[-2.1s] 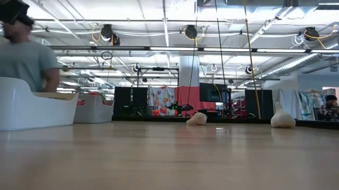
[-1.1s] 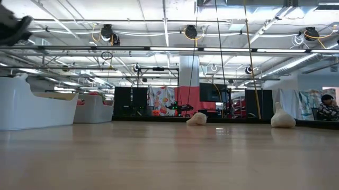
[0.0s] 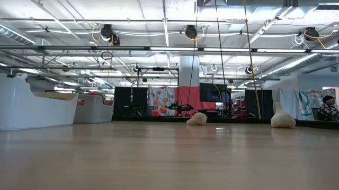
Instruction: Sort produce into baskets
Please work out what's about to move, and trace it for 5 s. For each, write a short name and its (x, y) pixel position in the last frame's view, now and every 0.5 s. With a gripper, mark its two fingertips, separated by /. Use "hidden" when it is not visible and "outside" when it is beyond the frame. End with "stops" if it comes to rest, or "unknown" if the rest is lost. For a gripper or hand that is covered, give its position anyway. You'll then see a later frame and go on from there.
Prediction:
small garlic bulb: (197, 119) (197, 119) (197, 119) (197, 119) (197, 119) (197, 119) (197, 119) (198, 116) (199, 114) (185, 98) (112, 31)
robot's left gripper: outside outside outside outside (129, 63)/(126, 61) (192, 82)/(199, 79) (184, 103)/(193, 104) (187, 120)/(197, 124) (192, 124)/(198, 126) (198, 105)/(198, 105) (100, 34)/(99, 32)
robot's right gripper: outside outside outside outside outside/(327, 36) outside/(328, 40) outside/(328, 41) outside/(327, 60) outside/(328, 62) outside outside

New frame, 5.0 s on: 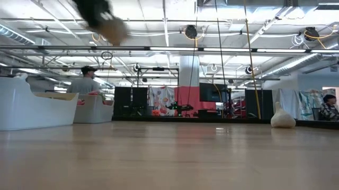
small garlic bulb: (112, 31) (2, 14) hidden hidden hidden hidden hidden hidden hidden hidden hidden
garlic bulb with long stem: (283, 118) (283, 118) (283, 118) (283, 118) (283, 118) (283, 118) (283, 118) (283, 118) (283, 118) (278, 117) (188, 68)
robot's left gripper: (100, 34)/(99, 32) outside outside outside (29, 5)/outside (154, 28)/(159, 23) (141, 60)/(144, 58) (135, 63)/(136, 61) (135, 64)/(136, 62) (135, 63)/(136, 61) (114, 37)/(114, 34)
robot's right gripper: outside outside/(332, 65) outside/(330, 65) outside/(330, 65) outside/(327, 66) (283, 70)/(286, 66) (267, 67)/(276, 63) (267, 100)/(277, 96) (272, 108)/(280, 105) (272, 107)/(272, 107) (196, 62)/(196, 62)

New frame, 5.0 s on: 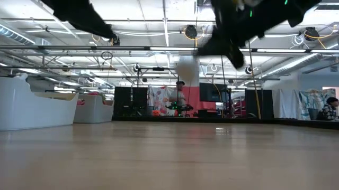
garlic bulb with long stem: (188, 68) (79, 32) hidden hidden hidden hidden hidden hidden hidden hidden hidden
robot's left gripper: (114, 37)/(114, 34) (106, 42)/(108, 42) (101, 49)/(103, 50) (96, 53)/(99, 54) (96, 53)/(99, 54) (107, 45)/(109, 43) outside (94, 1)/outside (83, 34)/(77, 25) (83, 46)/(78, 37) (86, 52)/(83, 45)
robot's right gripper: (196, 62)/(196, 62) (111, 20)/(111, 20) outside outside outside outside/(136, 9) outside (227, 10)/(226, 16) (240, 40)/(238, 46) (253, 53)/(252, 55) (265, 63)/(265, 63)

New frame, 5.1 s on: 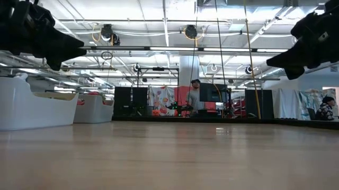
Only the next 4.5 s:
robot's right gripper: (267, 64)/(266, 64) (272, 56)/(272, 57) (277, 60)/(277, 60) stops

